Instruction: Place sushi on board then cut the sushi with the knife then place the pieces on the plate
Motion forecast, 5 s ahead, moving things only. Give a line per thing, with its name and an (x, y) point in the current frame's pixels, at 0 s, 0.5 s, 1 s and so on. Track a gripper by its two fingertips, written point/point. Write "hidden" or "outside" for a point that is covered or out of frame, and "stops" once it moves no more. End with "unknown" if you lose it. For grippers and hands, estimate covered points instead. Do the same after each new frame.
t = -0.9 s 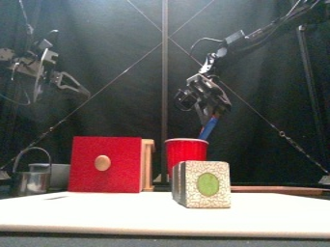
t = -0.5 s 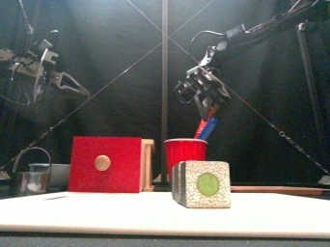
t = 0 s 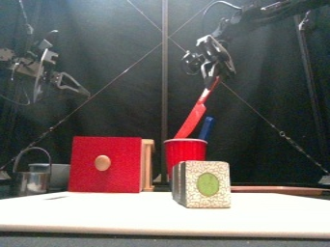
red plastic knife: (194, 117) (193, 100) (174, 92) (173, 69) (182, 39) (189, 29) (190, 33) (190, 48) (191, 71) (191, 85) (192, 98)
robot's left gripper: (81, 89)/(81, 89) (85, 80)/(85, 80) (91, 59)/(91, 59) (109, 60)/(104, 47) (92, 84)/(85, 68) (110, 136)/(105, 129) (117, 146)/(113, 144) (129, 123)/(126, 119) (117, 79)/(110, 62) (130, 100)/(125, 78) (137, 107)/(133, 85)
robot's right gripper: (207, 86)/(209, 88) (218, 67)/(218, 71) (208, 62)/(208, 66) (215, 46)/(214, 50) (246, 21)/(243, 26) (246, 23)/(243, 28) (246, 28)/(244, 32) (247, 30)/(244, 34) (247, 57)/(245, 60) (244, 77)/(242, 81) (244, 78)/(242, 82)

